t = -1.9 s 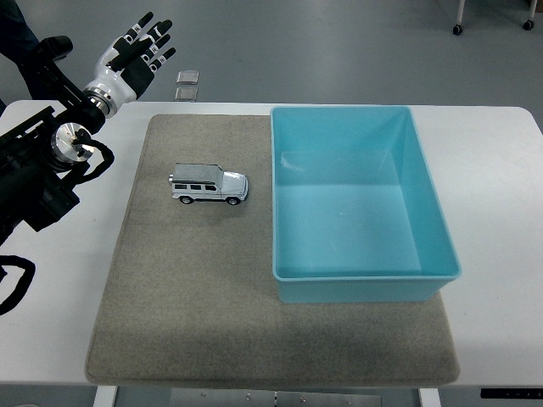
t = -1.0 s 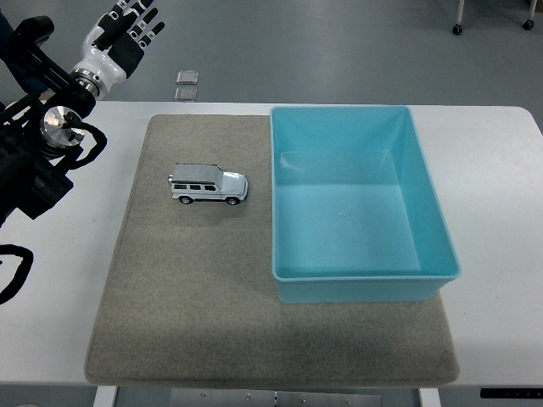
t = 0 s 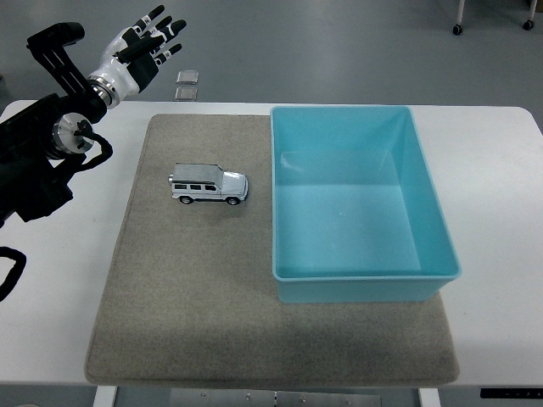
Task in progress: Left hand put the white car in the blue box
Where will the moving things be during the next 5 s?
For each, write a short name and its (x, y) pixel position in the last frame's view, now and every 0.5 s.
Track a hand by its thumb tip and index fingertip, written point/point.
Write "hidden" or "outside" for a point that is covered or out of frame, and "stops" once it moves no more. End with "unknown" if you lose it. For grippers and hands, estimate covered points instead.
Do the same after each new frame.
white toy car: (209, 184) (209, 184) (209, 184) (209, 184) (209, 184) (209, 184) (209, 184) (209, 183) (209, 181) (214, 164) (221, 126)
left robot hand: (184, 23)/(162, 8) (211, 69)/(195, 26) (221, 112)/(227, 52) (203, 155)/(235, 99) (189, 178)/(227, 130) (191, 193)/(232, 149) (199, 199)/(238, 157) (196, 196)/(229, 161) (197, 189)/(219, 161) (202, 172)/(221, 144) (208, 135)/(227, 104)

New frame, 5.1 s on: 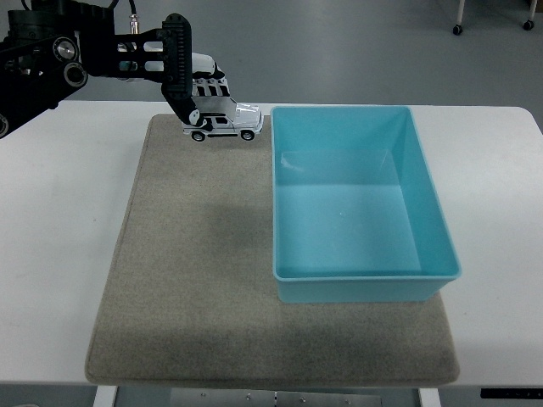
white toy car: (222, 119) (262, 111) (314, 133) (329, 169) (324, 184) (316, 186) stops
left robot hand: (210, 128)/(228, 97) (248, 121)/(268, 89) (299, 143)/(322, 110) (314, 178)/(337, 148) (315, 188)/(339, 163) (312, 193)/(344, 155) (306, 139)/(337, 92) (253, 55)/(241, 1) (221, 36)/(192, 0) (182, 18)/(152, 2) (164, 5)/(142, 7)

